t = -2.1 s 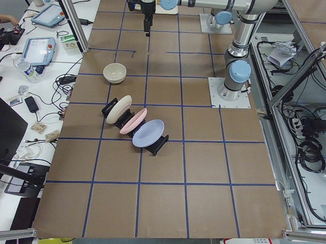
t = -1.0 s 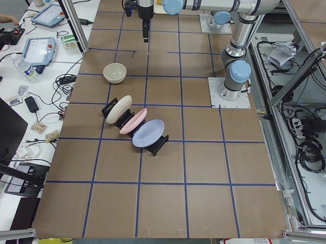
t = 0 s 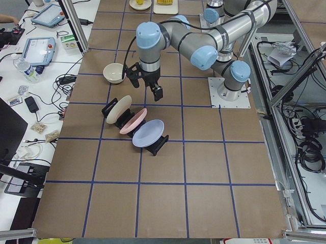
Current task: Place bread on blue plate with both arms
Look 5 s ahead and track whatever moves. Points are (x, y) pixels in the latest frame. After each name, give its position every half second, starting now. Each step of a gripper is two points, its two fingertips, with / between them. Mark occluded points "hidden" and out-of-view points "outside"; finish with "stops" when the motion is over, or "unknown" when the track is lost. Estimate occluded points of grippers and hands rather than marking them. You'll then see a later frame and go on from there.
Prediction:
blue plate: (148, 133) (148, 133) (148, 133) (149, 133) (149, 133) (153, 128) (166, 110) (168, 84) (161, 63) (154, 54) (146, 44)
robot's left gripper: (157, 101)/(148, 88) (160, 135)/(149, 123) (164, 146)/(154, 135) (162, 145)/(156, 139) (160, 143)/(159, 142) (159, 140)/(159, 140) (170, 125)/(170, 125) (181, 92)/(181, 92) (169, 58)/(169, 58) (159, 44)/(159, 44) (158, 48)/(158, 48)
robot's right gripper: outside outside outside (163, 3)/outside (164, 3)/(165, 0) outside outside outside (161, 0)/outside (162, 7)/(162, 6) (162, 9)/(162, 8)

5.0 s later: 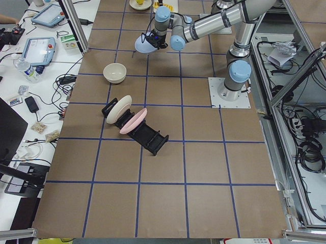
yellow ridged bread: (164, 7) (163, 9) (161, 14) (159, 24) (156, 33) (155, 39) (154, 45) (153, 47) stops
robot's left gripper: (158, 49)/(158, 49) (158, 52)/(158, 52) (158, 55)/(156, 53) (154, 50)/(149, 44) (157, 46)/(153, 37) (157, 42)/(156, 33) stops
robot's right gripper: (162, 9)/(162, 8) (162, 11)/(162, 10) (160, 15)/(161, 14) (157, 25)/(157, 24) (153, 37)/(153, 37) (152, 45)/(152, 44) (153, 47)/(153, 46) (152, 50)/(152, 48) (150, 50)/(151, 43) (149, 31)/(151, 24) (156, 4)/outside

